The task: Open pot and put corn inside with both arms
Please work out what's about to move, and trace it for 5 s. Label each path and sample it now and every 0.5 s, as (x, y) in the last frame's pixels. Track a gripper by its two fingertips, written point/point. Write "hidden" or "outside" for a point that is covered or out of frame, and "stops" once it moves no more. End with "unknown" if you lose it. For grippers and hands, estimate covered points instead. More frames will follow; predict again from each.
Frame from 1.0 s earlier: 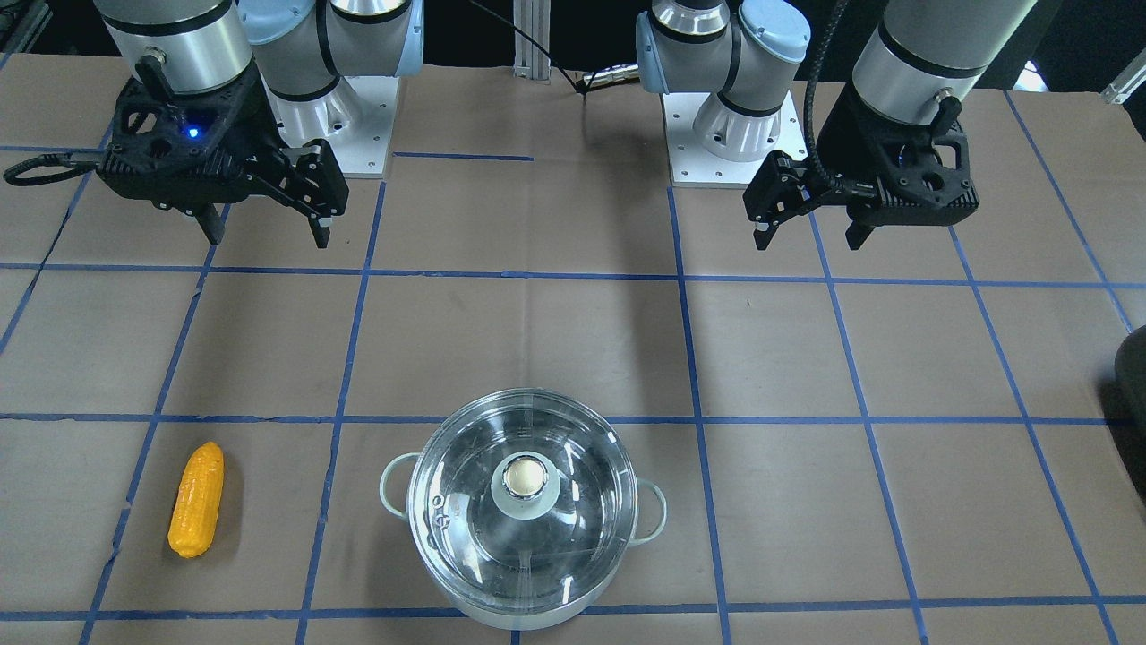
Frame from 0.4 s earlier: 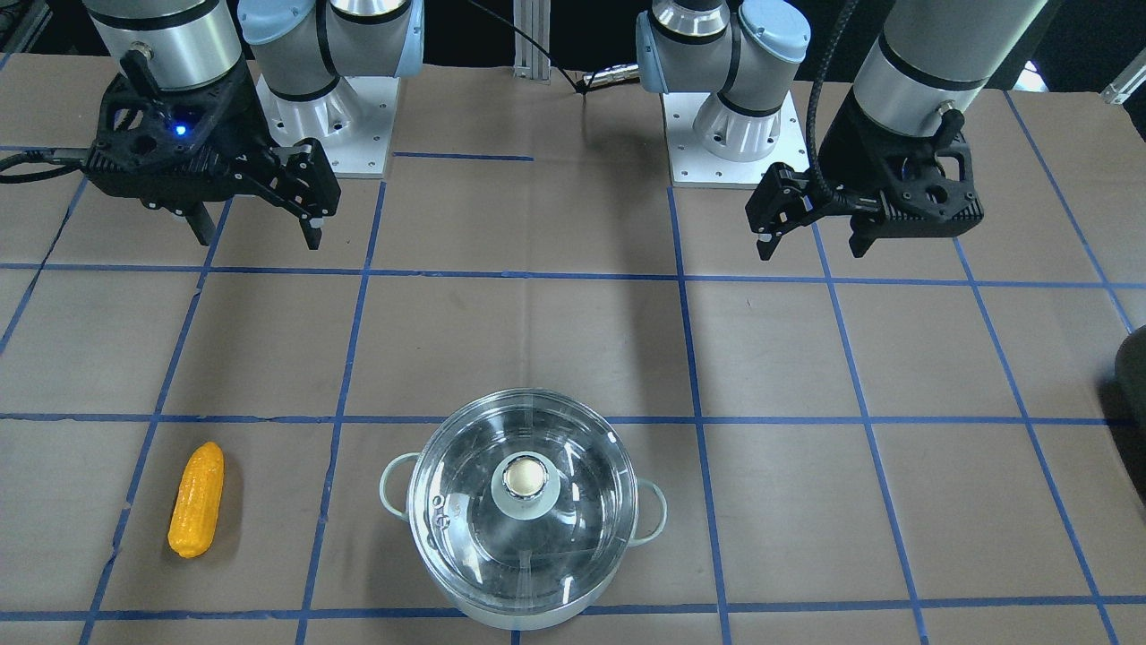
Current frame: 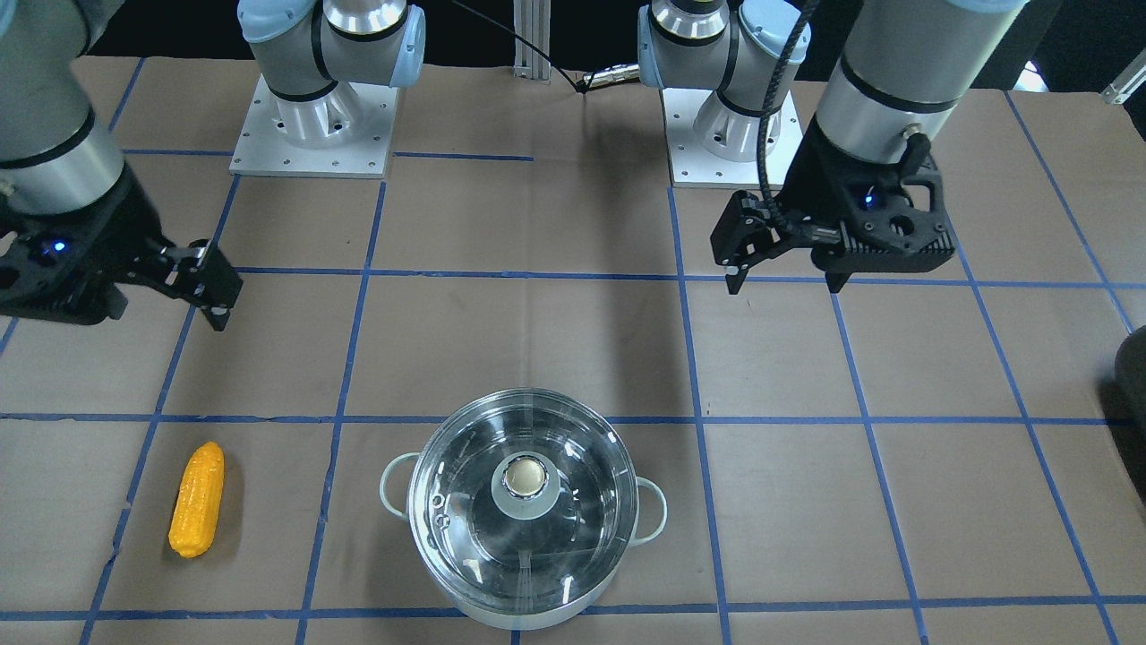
yellow corn cob: (197, 498) (197, 498) (196, 497) (193, 493) (184, 465) (188, 411) (268, 415) (391, 457) (503, 500) (512, 509) (514, 511)
glass pot lid: (523, 500) (523, 500) (523, 500) (523, 500) (522, 500) (544, 497) (640, 487) (745, 489) (831, 495) (809, 509) (806, 514)
robot's left gripper: (818, 292)/(727, 293) (652, 405)/(558, 409) (579, 456)/(491, 464) (566, 469)/(483, 477) (555, 475)/(490, 481) (545, 474)/(500, 478) (638, 455)/(590, 458) (844, 454)/(802, 455) (858, 478)/(822, 478) (836, 491)/(801, 491) (849, 492)/(802, 492)
robot's right gripper: (224, 328)/(130, 317) (203, 473)/(125, 464) (246, 508)/(182, 502) (234, 506)/(206, 504) (207, 475)/(176, 472) (201, 412)/(167, 410) (278, 414)/(244, 413) (466, 468)/(432, 467) (523, 491)/(491, 491) (531, 507)/(501, 508) (534, 512)/(505, 513)

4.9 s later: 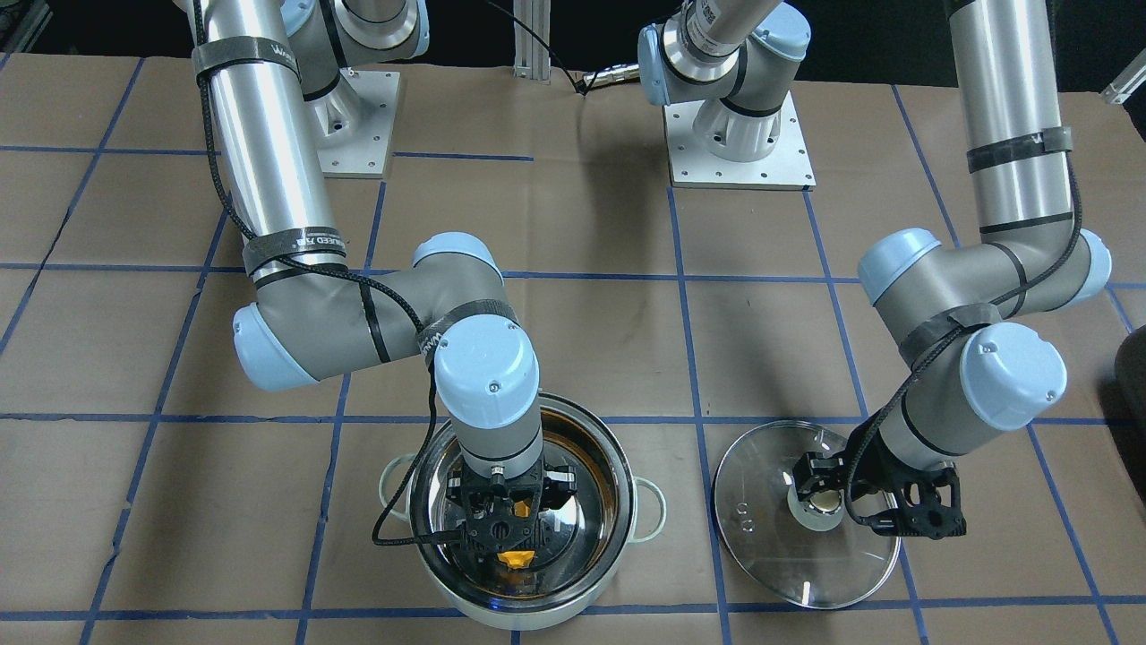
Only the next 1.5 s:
robot's left gripper: (840, 493)/(801, 493) (878, 446)/(807, 446) (849, 294)/(766, 291) (833, 272)/(749, 266)
robot's right gripper: (534, 512)/(505, 513) (545, 504)/(486, 506) (513, 420)/(427, 421) (388, 274)/(294, 270)

